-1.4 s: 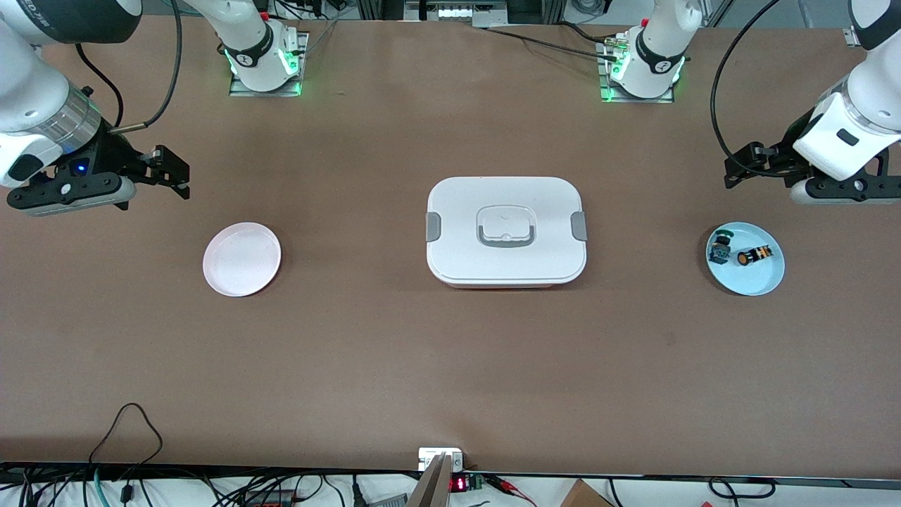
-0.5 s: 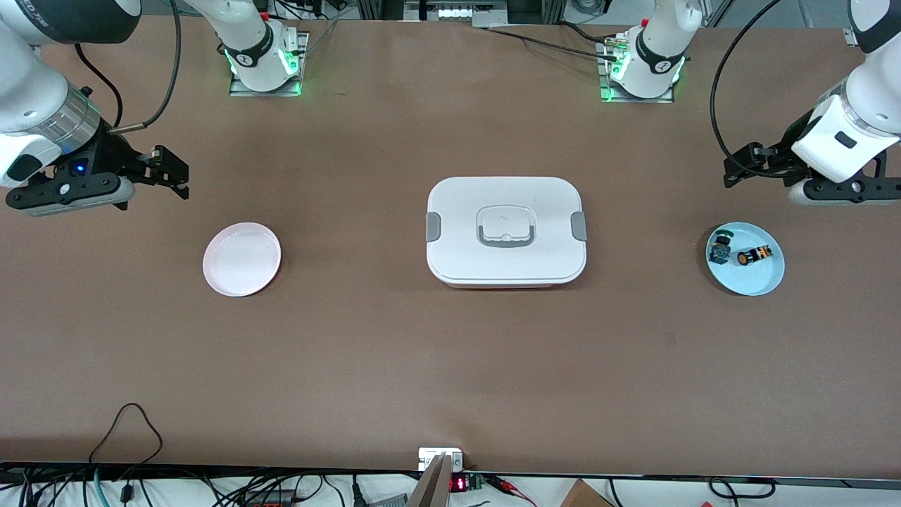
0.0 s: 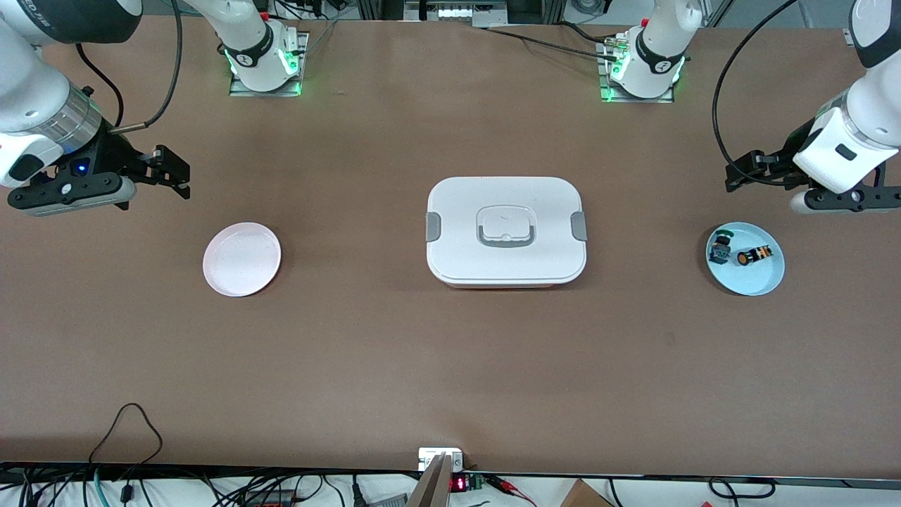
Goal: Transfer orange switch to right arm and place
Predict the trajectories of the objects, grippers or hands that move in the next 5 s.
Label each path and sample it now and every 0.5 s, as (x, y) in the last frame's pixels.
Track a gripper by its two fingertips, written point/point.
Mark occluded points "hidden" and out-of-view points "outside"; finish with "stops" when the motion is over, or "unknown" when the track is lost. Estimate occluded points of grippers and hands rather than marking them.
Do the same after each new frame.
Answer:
robot's left gripper: (729, 187)/(782, 185) (731, 185)/(784, 184) (729, 186)/(782, 184) (744, 203)/(795, 198) (762, 218)/(811, 211) (759, 232)/(804, 225) (754, 251)/(794, 246) (743, 252)/(777, 243) (746, 261)/(780, 252) (742, 259)/(775, 249) (739, 258)/(767, 249)
robot's right gripper: (129, 205)/(185, 195) (129, 205)/(185, 195) (129, 205)/(185, 195) (129, 205)/(185, 195) (130, 205)/(186, 195) (129, 203)/(185, 193) (131, 202)/(187, 192) (132, 202)/(188, 192) (133, 202)/(189, 192) (143, 200)/(199, 188) (147, 200)/(203, 187)

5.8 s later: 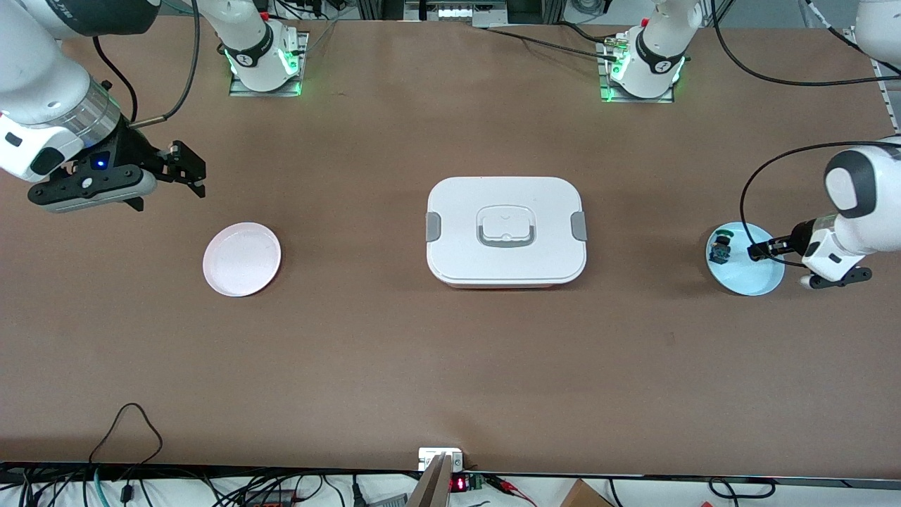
orange and black switch: (763, 249) (753, 234) (685, 207) (612, 187) (546, 187) (493, 197) (460, 204) (446, 207) (445, 207) (446, 208) (437, 209)
robot's left gripper: (751, 252)/(778, 247) (748, 238)/(777, 240) (676, 198)/(699, 209) (602, 178)/(620, 198) (536, 157)/(539, 194) (497, 174)/(493, 214) (448, 184)/(446, 223) stops
robot's right gripper: (143, 206)/(200, 194) (141, 208)/(197, 196) (85, 196)/(143, 190) (101, 180)/(157, 173) (234, 167)/(264, 147) (347, 190)/(354, 173) (436, 199)/(441, 184) (440, 207)/(444, 190) (443, 217)/(448, 203) (449, 214)/(451, 205) (450, 212)/(452, 207)

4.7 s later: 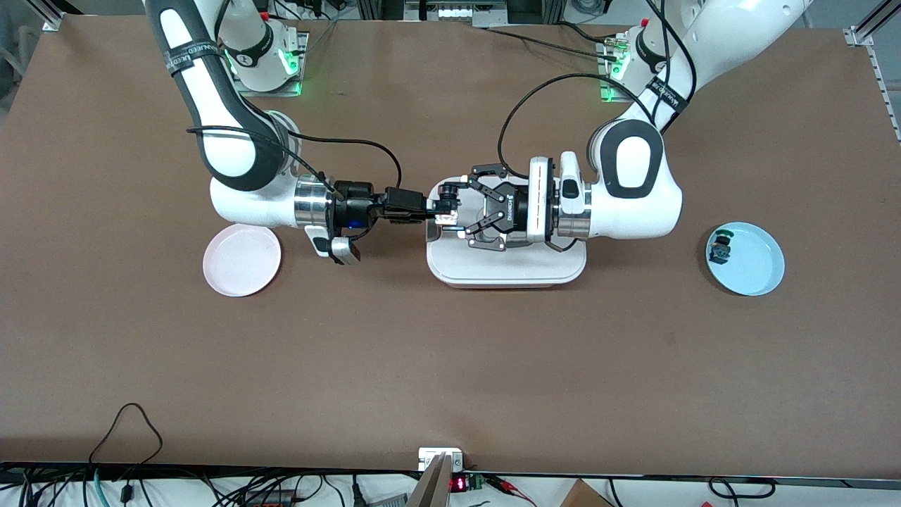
orange and black switch: (446, 208) (430, 209) (414, 210) (388, 212) (309, 216) (244, 218) (202, 217) (204, 213) (225, 227) (242, 239) (248, 248)
robot's left gripper: (445, 189)/(443, 227) (444, 188)/(443, 227) (446, 172)/(443, 225) (466, 156)/(459, 209) (526, 128)/(517, 181) (587, 120)/(597, 165) (651, 148)/(688, 180) (729, 215)/(784, 224) (733, 190)/(791, 193) stops
robot's right gripper: (450, 212)/(452, 207) (450, 212)/(451, 207) (438, 214)/(439, 210) (393, 222)/(392, 217) (311, 225)/(313, 219) (234, 229)/(245, 222) (189, 232)/(205, 226) (195, 223)/(211, 219) (220, 240)/(234, 236) (233, 248)/(246, 244) (239, 256)/(252, 253)

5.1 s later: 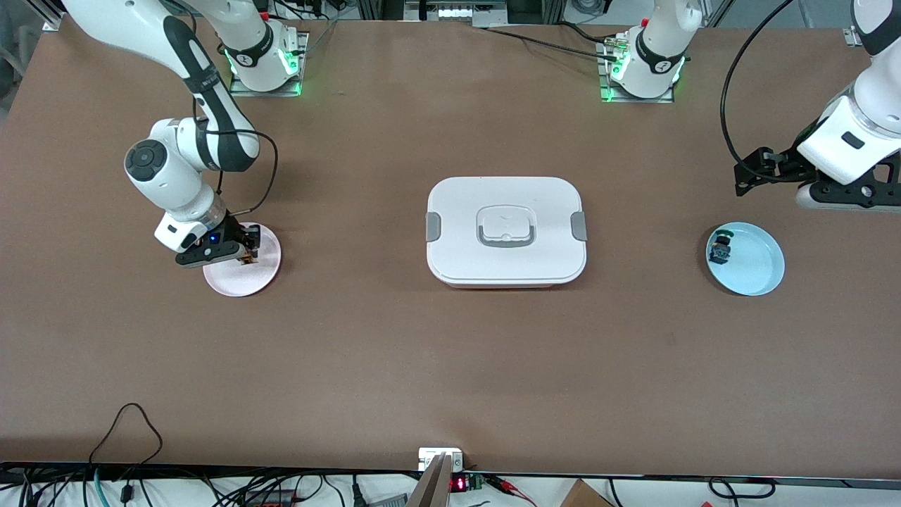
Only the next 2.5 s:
robot's right gripper: (240, 258)/(253, 255) (243, 263)/(256, 260) (225, 261)/(259, 255) (193, 229)/(235, 221) (122, 174)/(174, 165) (113, 166)/(167, 155)

